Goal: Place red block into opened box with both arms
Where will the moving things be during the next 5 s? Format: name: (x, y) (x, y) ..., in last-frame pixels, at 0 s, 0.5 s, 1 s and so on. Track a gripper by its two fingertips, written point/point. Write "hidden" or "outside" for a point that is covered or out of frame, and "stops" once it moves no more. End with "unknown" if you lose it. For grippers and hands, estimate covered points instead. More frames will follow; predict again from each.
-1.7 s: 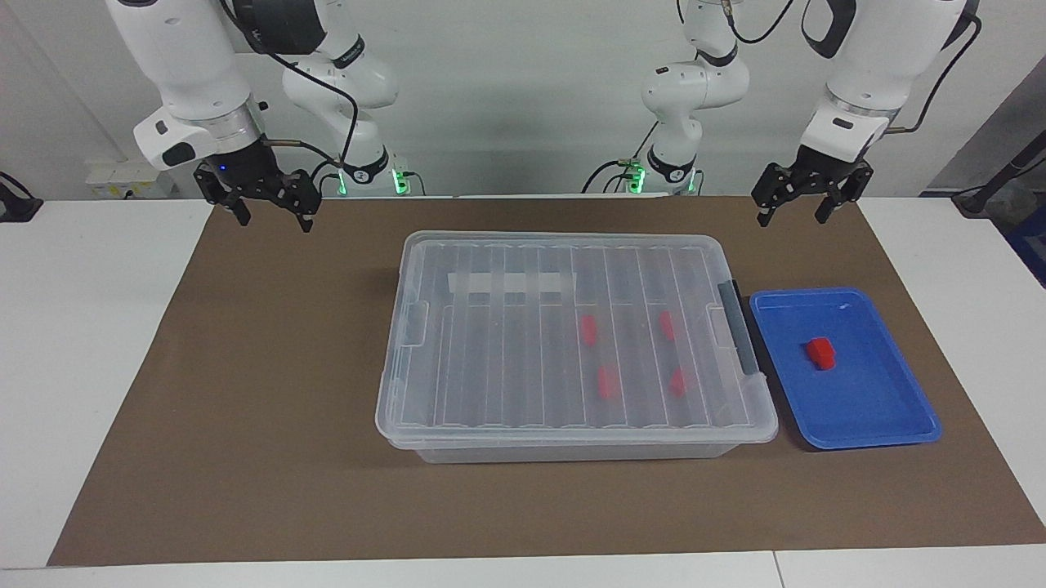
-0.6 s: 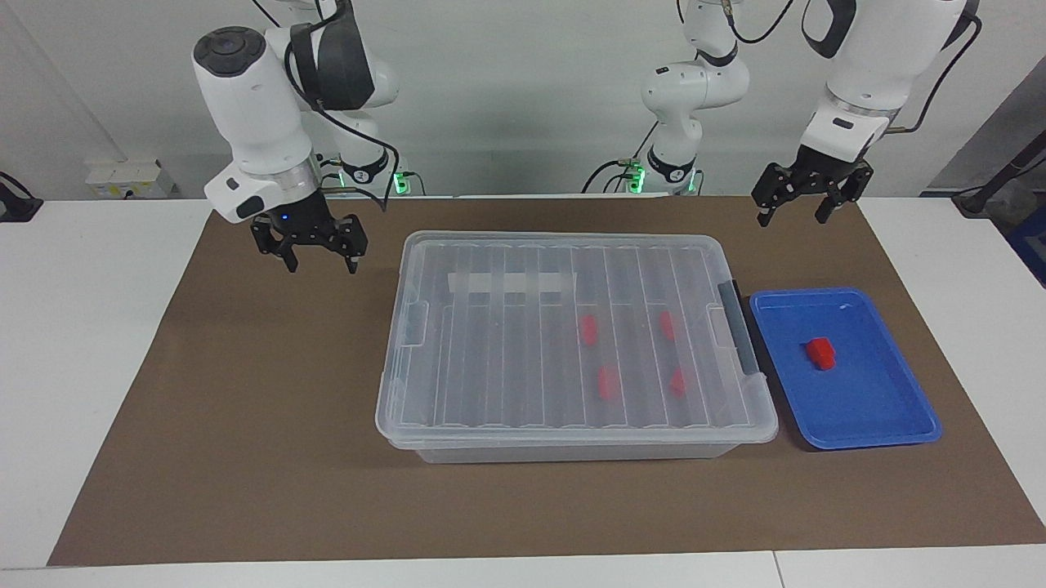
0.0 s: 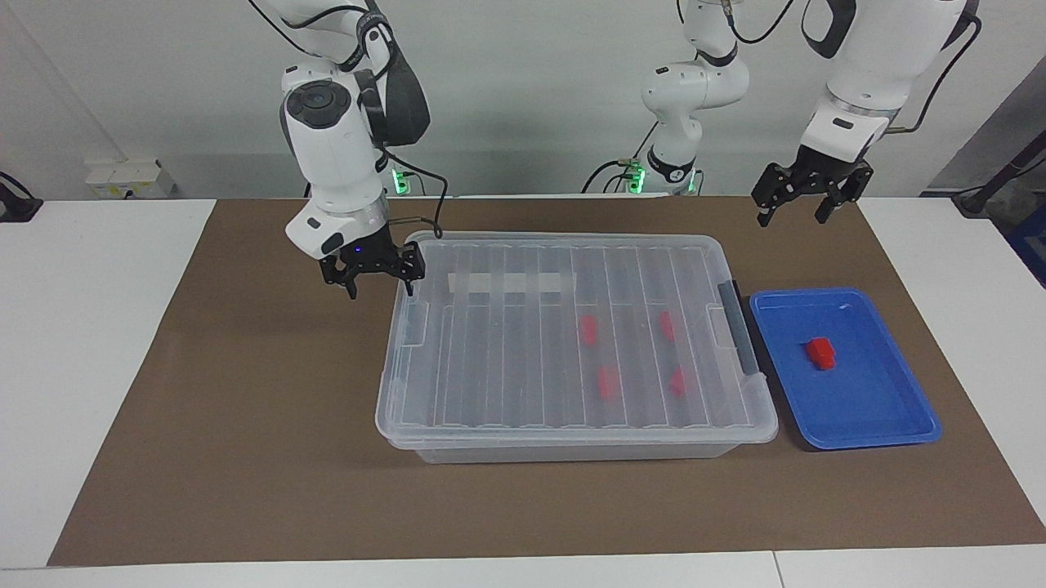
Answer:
clear plastic box lid: (572, 333) (572, 333) (558, 334) (518, 335) (467, 334) (426, 333) stops
red block: (820, 353) (820, 353) (820, 353) (820, 353) (820, 353) (820, 353) (820, 353) (820, 353) (820, 353) (802, 325) (731, 319)
robot's left gripper: (767, 222)/(820, 218) (793, 222)/(843, 214) (828, 243)/(875, 233) (843, 318)/(887, 310) (815, 346)/(860, 342) (807, 348)/(851, 345) (804, 352)/(844, 346) (804, 355)/(826, 353) (810, 351)/(825, 349) (816, 317)/(832, 313) (693, 310)/(706, 301)
robot's right gripper: (356, 295)/(408, 292) (365, 295)/(416, 292) (348, 295)/(398, 294) (303, 297)/(355, 296) (253, 301)/(306, 294) (218, 302)/(272, 290) (216, 298)/(270, 287) (257, 266)/(313, 266) (248, 232)/(306, 237) (236, 217)/(295, 223) (227, 214)/(286, 221)

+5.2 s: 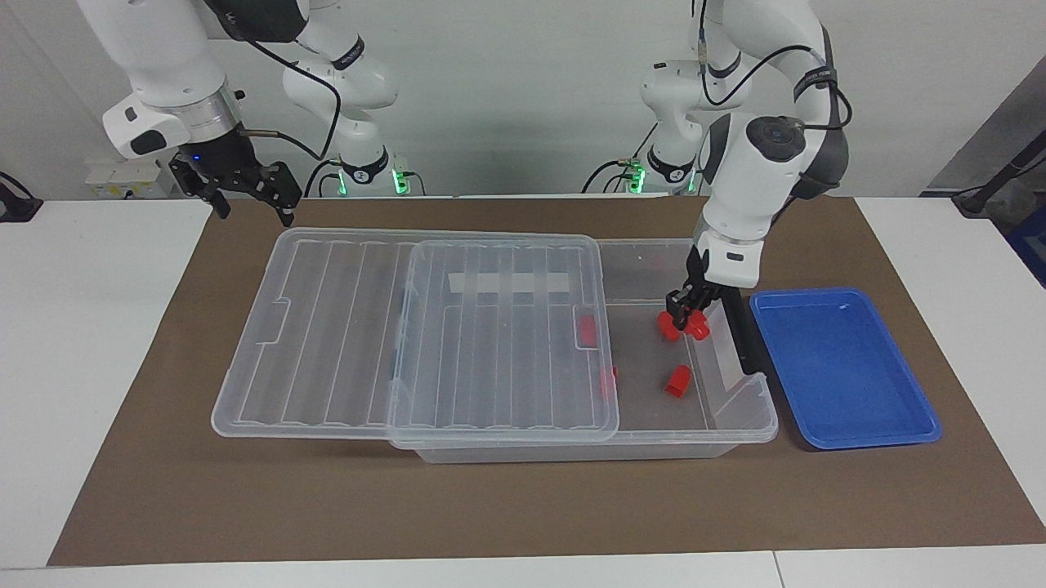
clear plastic box lid: (420, 333) (420, 333) (420, 333) (420, 333) (420, 333) (420, 333) (420, 333) (436, 333) (486, 334) (532, 335) (555, 334)
red block: (696, 325) (661, 332) (642, 340) stops
robot's left gripper: (680, 327)/(693, 319) (644, 334)/(658, 327) (630, 344)/(643, 338) (628, 348)/(642, 343) (624, 350)/(648, 340) (639, 337)/(664, 324) (713, 289)/(744, 277) (798, 232)/(838, 226) (809, 217)/(865, 209) (801, 217)/(855, 212) (793, 223)/(845, 220)
robot's right gripper: (227, 214)/(286, 221) (229, 214)/(287, 221) (233, 214)/(291, 221) (241, 220)/(283, 225) (249, 254)/(249, 254) (218, 287)/(219, 288) (220, 317)/(221, 317) (250, 322)/(251, 322) (306, 313)/(307, 313) (356, 305)/(356, 305) (373, 301)/(374, 301)

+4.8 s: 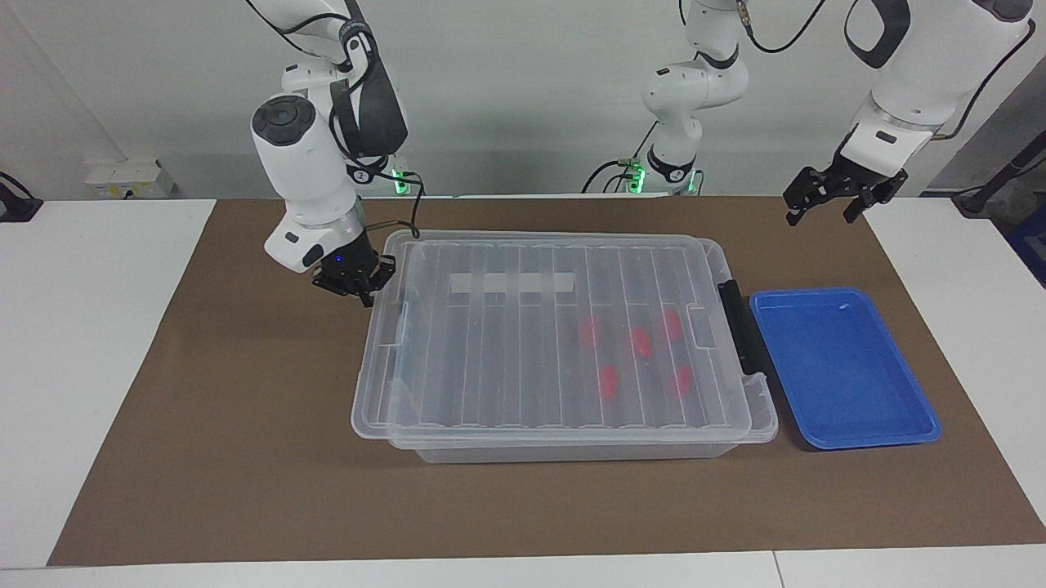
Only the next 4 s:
robot's left gripper: (795, 221)/(848, 217) (790, 223)/(842, 221) (792, 223)/(842, 221) (780, 222)/(832, 222) (780, 222)/(831, 222) (781, 222)/(833, 221) (780, 222)/(832, 221) (741, 220)/(795, 223) (741, 219)/(795, 223)
robot's right gripper: (369, 303)/(369, 302) (384, 299)/(385, 299) (382, 298)/(382, 298) (336, 282)/(339, 282) (255, 250)/(301, 255) (228, 207)/(288, 215) stops

